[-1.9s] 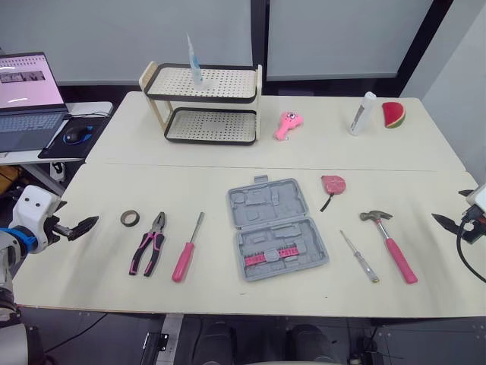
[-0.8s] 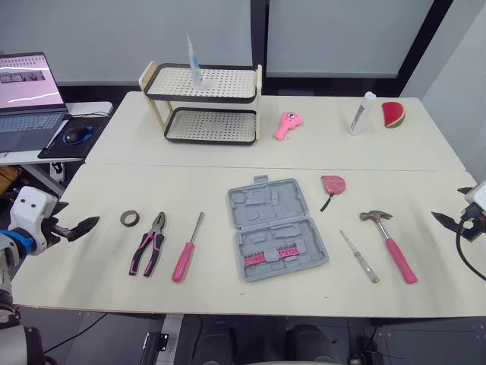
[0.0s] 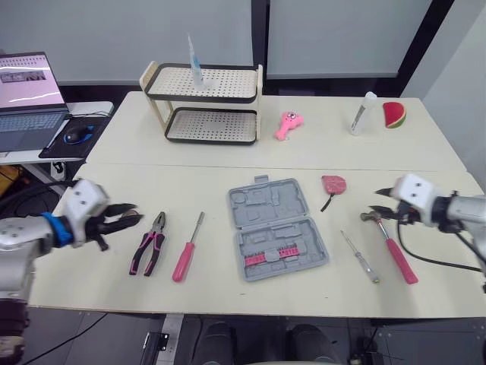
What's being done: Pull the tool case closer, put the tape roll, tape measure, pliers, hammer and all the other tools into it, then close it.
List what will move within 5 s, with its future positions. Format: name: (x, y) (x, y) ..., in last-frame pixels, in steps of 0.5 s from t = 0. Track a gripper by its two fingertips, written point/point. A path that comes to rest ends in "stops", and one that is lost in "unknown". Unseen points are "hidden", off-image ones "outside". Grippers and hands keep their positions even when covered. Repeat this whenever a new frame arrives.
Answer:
gray tool case: (277, 227) (277, 228) (278, 228) (278, 234) (279, 247) (280, 258) (282, 259) (283, 266) (283, 273) (283, 279) (283, 281)
left gripper: (137, 205)/(144, 215) (176, 214)/(181, 220) (214, 223)/(219, 226) (238, 233)/(242, 233) (240, 242)/(242, 242) (241, 249)/(244, 249) (242, 251)/(245, 252) (243, 257)/(245, 258) (243, 263)/(246, 263) (243, 268)/(246, 269) (243, 271)/(245, 272)
right gripper: (374, 192)/(368, 206) (348, 200)/(343, 210) (322, 209)/(319, 214) (308, 221)/(306, 223) (313, 238)/(311, 239) (317, 253)/(315, 255) (319, 255)/(317, 256) (320, 261)/(318, 263) (322, 268)/(320, 269) (322, 274)/(320, 275) (323, 276)/(320, 277)

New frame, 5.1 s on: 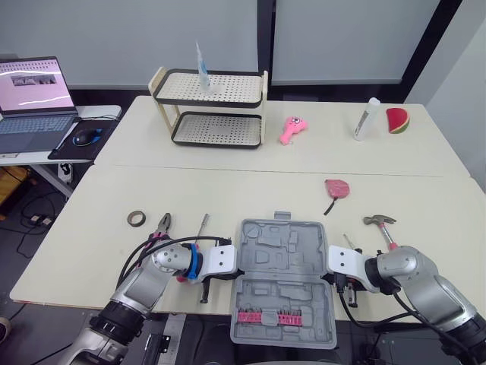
black tape roll: (131, 218) (131, 218) (131, 218) (131, 218) (131, 218) (131, 218) (131, 218) (131, 218) (131, 217) (157, 198) (238, 231)
left gripper: (243, 271)/(245, 273) (240, 271)/(242, 273) (163, 213)/(176, 234) (124, 216)/(144, 237) (94, 235)/(120, 250) (76, 244)/(104, 256) (102, 216)/(121, 229) (135, 215)/(150, 226) (137, 215)/(141, 217) (163, 201)/(166, 203) (240, 235)/(242, 238)
right gripper: (323, 276)/(320, 278) (338, 272)/(335, 275) (399, 219)/(391, 231) (379, 201)/(371, 223) (339, 193)/(332, 224) (305, 186)/(298, 226) (294, 188)/(286, 228) (295, 189)/(285, 229) (298, 189)/(287, 227) (298, 199)/(289, 240) (298, 217)/(289, 255)

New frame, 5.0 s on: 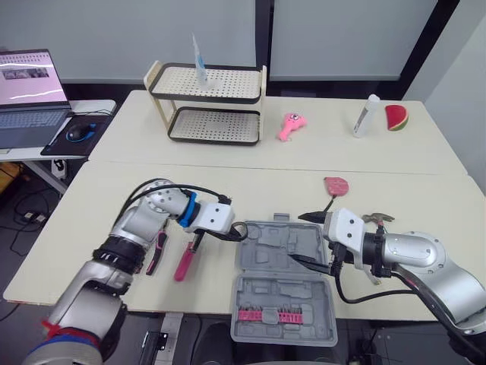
black tape roll: (238, 231) (255, 228) (253, 230) stops
left gripper: (240, 235)/(242, 238) (257, 231)/(259, 234) (255, 233)/(258, 236) (255, 232)/(256, 236) (256, 228)/(254, 234) (257, 226)/(256, 236) (259, 227)/(259, 238) (194, 197)/(200, 220) (99, 210)/(120, 230) (137, 196)/(156, 221) (210, 173)/(220, 206)
right gripper: (298, 217)/(289, 255) (298, 216)/(286, 252) (302, 216)/(289, 252) (303, 217)/(290, 252) (301, 216)/(288, 252) (302, 217)/(289, 253) (305, 216)/(292, 252) (373, 198)/(358, 230) (447, 208)/(425, 233) (425, 207)/(403, 224) (381, 200)/(359, 210)

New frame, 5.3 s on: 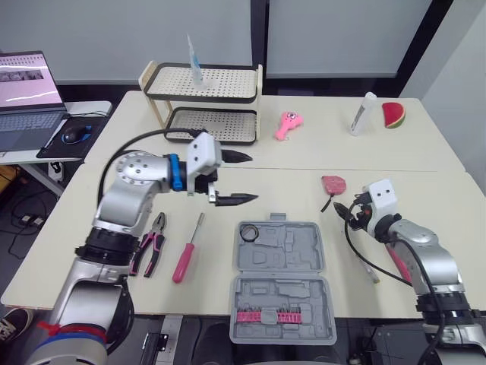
pink tape measure: (334, 186) (334, 186) (334, 186) (334, 186) (334, 187) (335, 204) (337, 230) (344, 261) (353, 289) (354, 294) (354, 294)
left gripper: (253, 159)/(259, 196) (263, 163)/(267, 200) (265, 163)/(269, 200) (266, 163)/(270, 200) (267, 166)/(271, 202) (268, 172)/(272, 209) (270, 181)/(271, 218) (273, 204)/(269, 243) (276, 234)/(267, 275) (280, 240)/(272, 283) (287, 249)/(280, 294)
right gripper: (355, 195)/(333, 202) (343, 195)/(327, 202) (335, 195)/(325, 200) (332, 197)/(328, 199) (331, 199)/(329, 201) (335, 217)/(332, 219) (341, 246)/(338, 248) (351, 279)/(348, 281) (360, 307)/(357, 308) (367, 301)/(361, 310) (363, 282)/(367, 314)

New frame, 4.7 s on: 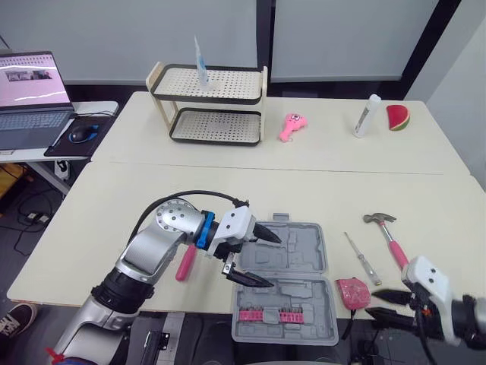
pink tape measure: (354, 294) (354, 294) (354, 294) (354, 294) (355, 287) (330, 241) (314, 239) (312, 237) stops
left gripper: (282, 242)/(274, 285) (291, 253)/(283, 300) (294, 251)/(286, 298) (299, 249)/(293, 297) (294, 230)/(290, 277) (255, 215)/(257, 255) (264, 216)/(266, 258) (264, 215)/(267, 256) (266, 212)/(269, 254) stops
right gripper: (371, 294)/(364, 309) (358, 275)/(368, 316) (351, 275)/(361, 314) (346, 274)/(358, 312) (348, 272)/(354, 303) (327, 227)/(327, 257) (311, 227)/(312, 252) (308, 227)/(311, 252) (306, 226)/(308, 251) (309, 224)/(309, 249) (308, 226)/(307, 245)

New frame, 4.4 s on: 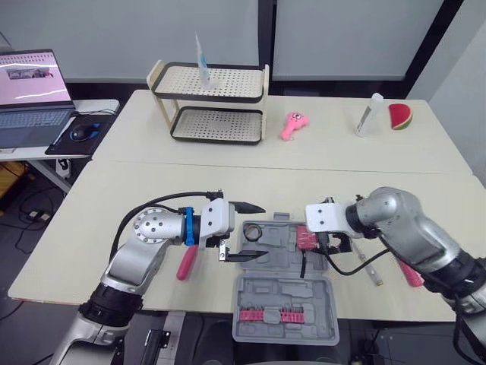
left gripper: (266, 211)/(269, 252) (268, 210)/(270, 251) (270, 208)/(270, 250) (261, 207)/(261, 246) (204, 201)/(212, 235) (148, 196)/(163, 224) (110, 209)/(131, 231) (85, 234)/(112, 250) (69, 253)/(102, 264) (93, 249)/(128, 255) (137, 238)/(167, 243)
right gripper: (309, 224)/(310, 250) (308, 225)/(307, 246) (307, 227)/(305, 242) (314, 226)/(309, 238) (348, 215)/(339, 233) (382, 204)/(369, 228) (374, 193)/(362, 222) (338, 181)/(330, 215) (305, 174)/(300, 211) (279, 182)/(276, 221) (284, 183)/(279, 221)

